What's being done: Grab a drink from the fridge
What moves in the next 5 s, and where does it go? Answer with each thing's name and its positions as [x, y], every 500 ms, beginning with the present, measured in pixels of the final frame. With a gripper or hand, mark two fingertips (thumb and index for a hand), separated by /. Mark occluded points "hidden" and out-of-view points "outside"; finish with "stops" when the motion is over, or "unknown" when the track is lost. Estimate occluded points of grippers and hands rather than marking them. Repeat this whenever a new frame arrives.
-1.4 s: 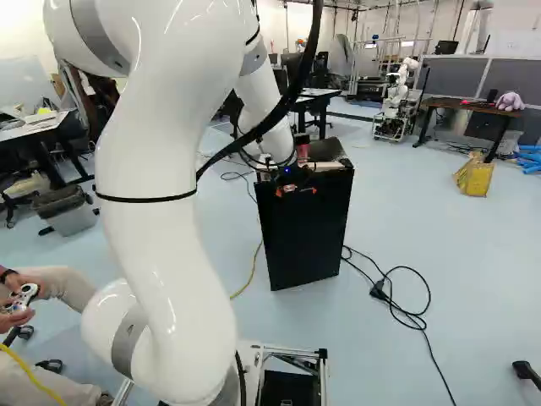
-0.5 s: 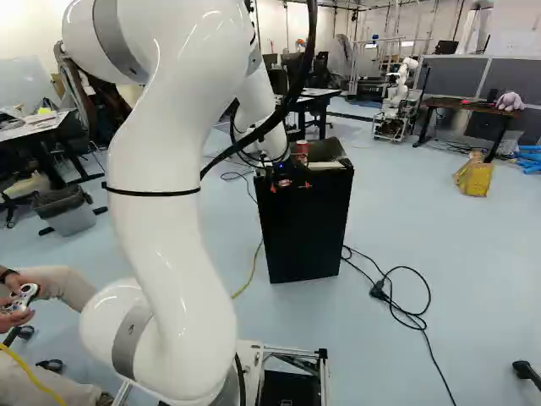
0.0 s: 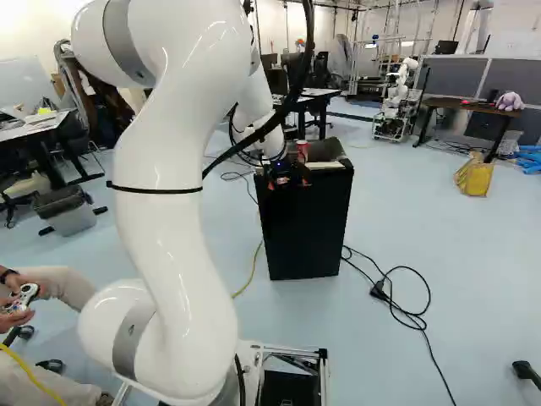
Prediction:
robot gripper: [270, 186]/[306, 183] [269, 185]/[304, 182] [268, 184]/[303, 180] [267, 184]/[301, 179] [265, 185]/[300, 181] [264, 177]/[298, 174] [273, 164]/[301, 164] [283, 153]/[306, 156] stops

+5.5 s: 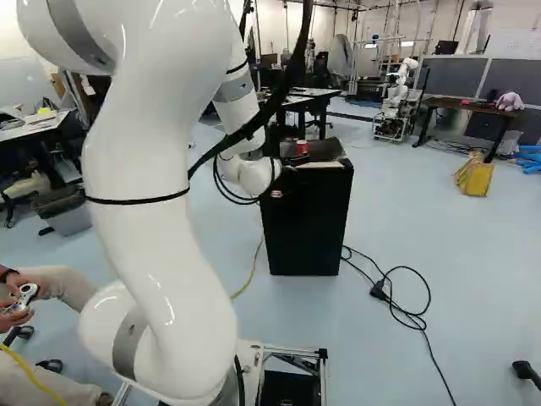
red soda can: [302, 151] [302, 151] [302, 151] [302, 151] [302, 150] [302, 148] [303, 145] [302, 139] [300, 139] [294, 141] [285, 145]
white game controller: [20, 299] [21, 299] [21, 299] [21, 299] [21, 299] [21, 299] [21, 299] [22, 301] [19, 311] [10, 326] [8, 329]
robot gripper: [285, 157]/[309, 158] [289, 159]/[313, 161] [292, 156]/[316, 157] [293, 154]/[316, 155] [294, 152]/[315, 153] [295, 150]/[312, 151] [296, 146]/[310, 147] [296, 141]/[310, 142] [293, 141]/[307, 142] [286, 143]/[302, 144] [277, 148]/[293, 149]
human hand on the left: [18, 293]/[37, 294] [19, 293]/[38, 294] [19, 293]/[38, 294] [18, 293]/[38, 294] [17, 293]/[38, 294] [16, 293]/[38, 294] [16, 293]/[38, 294] [18, 295]/[39, 296] [25, 304]/[38, 308] [14, 320]/[29, 323] [12, 323]/[27, 326]
human hand on the right: [16, 299]/[34, 311] [16, 299]/[34, 311] [15, 300]/[34, 311] [13, 303]/[34, 311] [11, 306]/[34, 311] [12, 306]/[33, 312] [12, 306]/[31, 312] [18, 311]/[33, 313] [19, 320]/[28, 325] [8, 333]/[14, 342] [3, 336]/[11, 345]

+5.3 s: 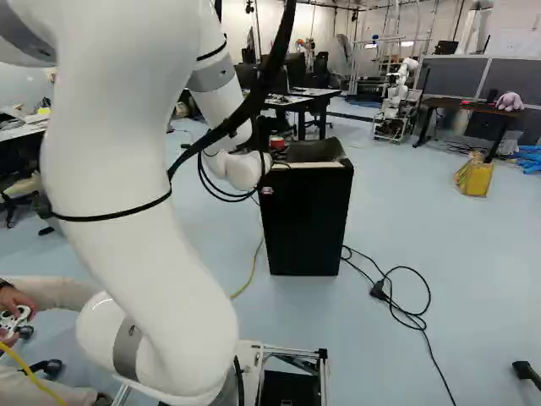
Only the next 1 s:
red soda can: [276, 150] [265, 164] [255, 180]
white game controller: [12, 321] [19, 306] hidden
robot gripper: [268, 152]/[286, 153] [255, 166]/[275, 167] [245, 181]/[266, 182]
human hand on the left: [18, 315]/[31, 317] [25, 299]/[38, 303] outside
human hand on the right: [5, 331]/[18, 335] [18, 314]/[29, 318] outside

